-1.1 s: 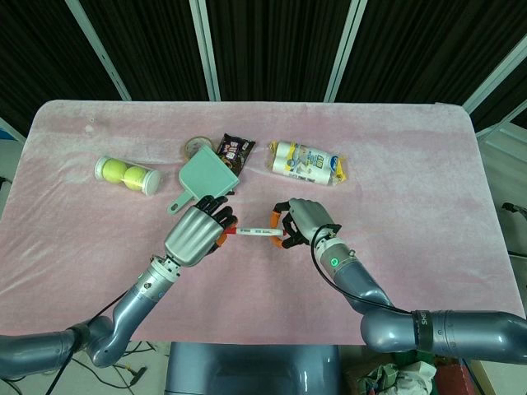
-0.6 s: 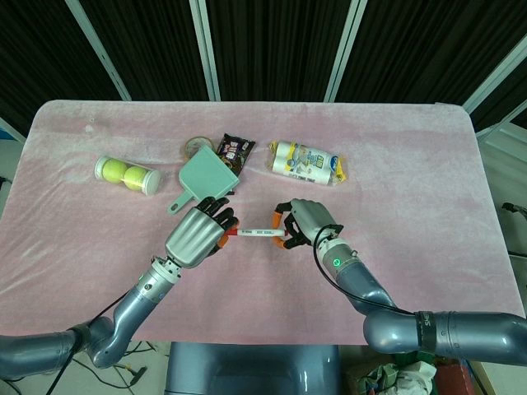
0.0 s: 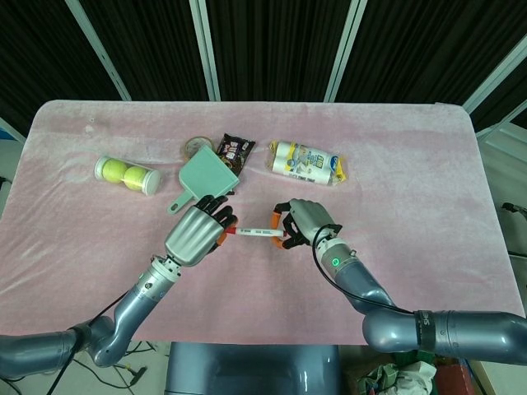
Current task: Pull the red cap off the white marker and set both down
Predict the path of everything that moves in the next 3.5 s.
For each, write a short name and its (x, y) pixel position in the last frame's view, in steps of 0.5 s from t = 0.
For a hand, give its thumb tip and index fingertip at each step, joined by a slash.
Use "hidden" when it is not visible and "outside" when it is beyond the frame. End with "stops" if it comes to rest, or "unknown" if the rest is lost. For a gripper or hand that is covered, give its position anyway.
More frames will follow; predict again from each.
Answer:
white marker: (257, 232) (261, 229) (280, 226) (289, 236) (288, 236) (292, 234) (297, 246) (296, 244)
red marker cap: (227, 230) (222, 226) (183, 217) (145, 229) (144, 236) stops
left robot hand: (225, 233)/(233, 224) (219, 229)/(226, 220) (180, 221)/(186, 211) (141, 234)/(146, 219) (131, 243)/(137, 206) (129, 236)/(131, 188) (122, 235)/(123, 185) (106, 242)/(104, 192)
right robot hand: (273, 237)/(274, 228) (278, 234)/(279, 225) (295, 233)/(296, 223) (303, 243)/(305, 234) (301, 243)/(303, 234) (305, 240)/(307, 231) (310, 245)/(307, 228) (330, 235)/(334, 196)

